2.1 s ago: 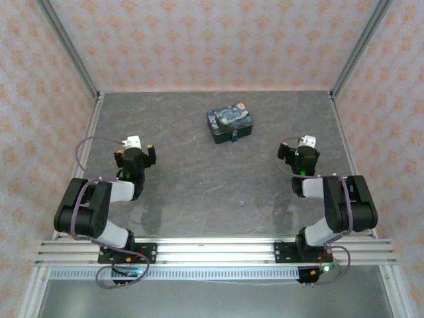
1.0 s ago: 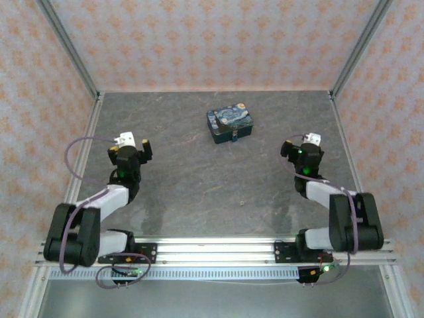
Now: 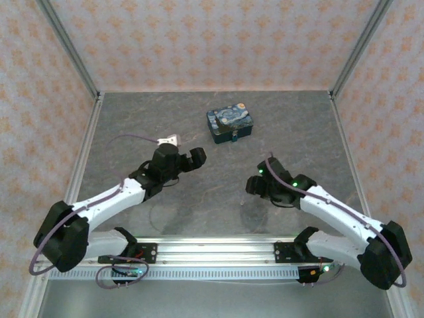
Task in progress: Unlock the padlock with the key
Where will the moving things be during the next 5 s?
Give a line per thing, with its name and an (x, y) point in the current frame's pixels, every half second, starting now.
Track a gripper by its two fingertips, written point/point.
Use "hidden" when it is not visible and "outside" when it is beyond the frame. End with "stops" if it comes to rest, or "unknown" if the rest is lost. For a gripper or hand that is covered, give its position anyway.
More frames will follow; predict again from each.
small silver key: (242, 203) (242, 203) (242, 203) (242, 203) (242, 204) (243, 196) (242, 169) (242, 155) (241, 155) stops
robot's left gripper: (183, 158)/(202, 152) (189, 162)/(208, 156) (189, 161)/(208, 155) (189, 160)/(208, 155) (188, 161)/(208, 155) (188, 160)/(208, 154) (204, 148)/(219, 142) (230, 144)/(239, 143) (236, 146)/(242, 146) (238, 147)/(242, 147) (239, 146)/(240, 146)
robot's right gripper: (251, 186)/(265, 190) (241, 202)/(251, 203) (240, 201)/(246, 202) (241, 202)/(245, 202) (242, 203)/(244, 203) (245, 201)/(245, 201) (244, 172)/(244, 172) (245, 156)/(245, 156) (243, 156)/(243, 156) (243, 155)/(243, 155) (247, 154)/(249, 153)

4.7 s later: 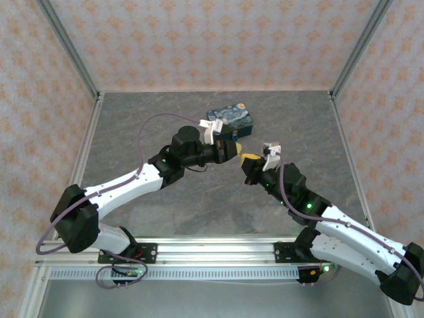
small silver key: (240, 154) (238, 151) (237, 151) (237, 150) (237, 150) (239, 151) (258, 164) hidden hidden hidden hidden
robot's left gripper: (240, 147)/(241, 147) (237, 144)/(237, 144) (237, 143)/(238, 143) (237, 143)/(238, 143) (237, 142)/(237, 142) (233, 143)/(237, 143) (219, 130)/(238, 134) (235, 122)/(253, 130) (239, 120)/(256, 128) (242, 122)/(258, 130) (238, 126)/(254, 135)
robot's right gripper: (243, 155)/(243, 155) (250, 151)/(254, 151) (237, 152)/(241, 152) (238, 150)/(239, 150) (238, 150)/(239, 150) (241, 153)/(241, 153) (262, 163)/(262, 163) (275, 172)/(275, 172) (276, 176)/(276, 176) stops

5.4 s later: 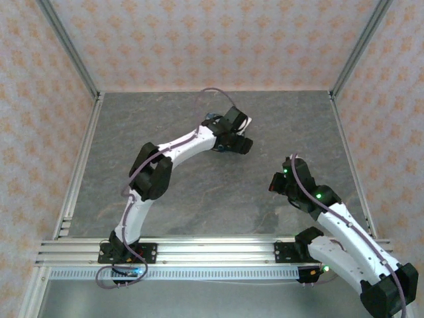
blue Starry Night tin box: (225, 134) (230, 146) (232, 150) (232, 150) (231, 150) (227, 151) (223, 152) stops
small blue padlock: (221, 148) hidden hidden (215, 160) (215, 160) (216, 164) (216, 168) (216, 168) hidden hidden hidden
small silver key: hidden hidden hidden hidden hidden hidden (261, 167) (242, 151) (230, 140) (228, 144) (228, 145)
robot's left gripper: (231, 137)/(246, 145) (226, 155)/(241, 164) (233, 168)/(249, 178) (223, 144)/(241, 153) (218, 134)/(236, 141) (209, 141)/(227, 149) (207, 146)/(225, 152) (200, 153)/(219, 157) (204, 164)/(220, 167) (207, 165)/(221, 168) (207, 167)/(219, 170)
robot's right gripper: (276, 179)/(276, 179) (282, 177)/(282, 177) (285, 177)/(285, 177) (285, 178)/(285, 178) (285, 178)/(285, 178) (278, 178)/(278, 178) (264, 170)/(264, 170) (243, 152)/(243, 152) (231, 144)/(231, 144) (230, 147)/(230, 147) (230, 147)/(230, 147)

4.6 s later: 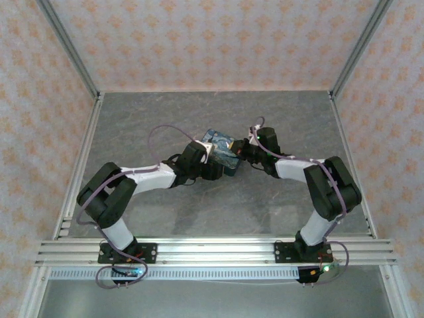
robot's left gripper: (207, 166)/(221, 169) (206, 167)/(219, 171) (207, 167)/(218, 171) (209, 166)/(218, 169) (211, 167)/(218, 169) (212, 166)/(219, 168) (213, 167)/(219, 168) (213, 166)/(220, 168) (215, 166)/(222, 167) (218, 167)/(225, 168) (219, 168)/(224, 168)

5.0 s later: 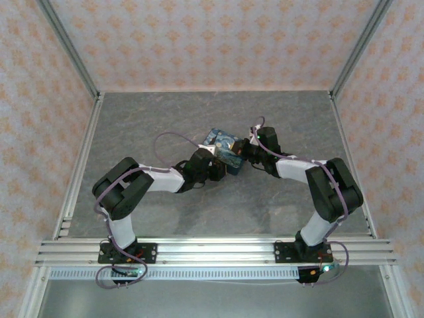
blue Starry Night tin box: (225, 151) (226, 151) (229, 150) (232, 149) (232, 149) (231, 149) (230, 149) (230, 149) (228, 152) (223, 157) (222, 160)
small blue padlock: hidden hidden hidden (229, 165) (229, 165) (227, 165) (227, 165) (228, 165) (225, 168) (220, 174) (217, 177)
small silver key: (230, 145) (232, 144) (237, 154) (239, 162) (239, 154) (234, 159) (231, 148) (234, 137) (233, 142) (228, 149) (227, 153)
robot's left gripper: (219, 168)/(224, 168) (221, 167)/(226, 167) (222, 167)/(228, 166) (224, 165)/(230, 164) (214, 162)/(225, 161) (209, 165)/(221, 167) (198, 162)/(214, 165) (195, 140)/(214, 139) (203, 146)/(218, 146) (194, 158)/(209, 157) (187, 158)/(205, 159)
robot's right gripper: (231, 147)/(231, 147) (235, 142)/(235, 142) (241, 157)/(241, 157) (244, 167)/(244, 167) (240, 152)/(240, 152) (235, 155)/(235, 155) (233, 147)/(233, 147) (238, 140)/(238, 140) (237, 140)/(237, 140) (228, 156)/(228, 156) (226, 159)/(226, 159)

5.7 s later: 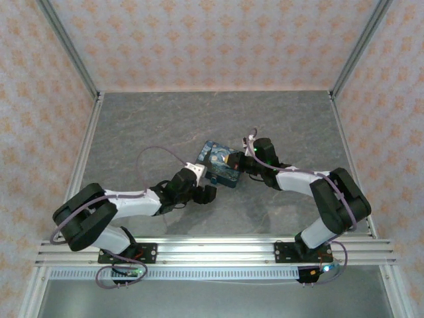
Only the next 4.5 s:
small silver key: (224, 158) (224, 158) (225, 158) (225, 158) (225, 158) (226, 158) (228, 159) (232, 161) (233, 162) (229, 161)
robot's left gripper: (200, 184)/(215, 189) (207, 181)/(220, 186) (209, 178)/(221, 183) (214, 180)/(223, 183) (215, 179)/(223, 183) (218, 179)/(224, 181) (218, 179)/(224, 181) (220, 178)/(227, 179) (220, 175)/(227, 176) (215, 173)/(223, 174)
robot's right gripper: (227, 160)/(227, 160) (227, 160)/(227, 160) (227, 160)/(227, 160) (227, 160)/(227, 160) (228, 160)/(228, 160) (229, 159)/(229, 159) (230, 161)/(230, 161) (237, 161)/(237, 161) (238, 163)/(238, 163) (232, 163)/(232, 163)

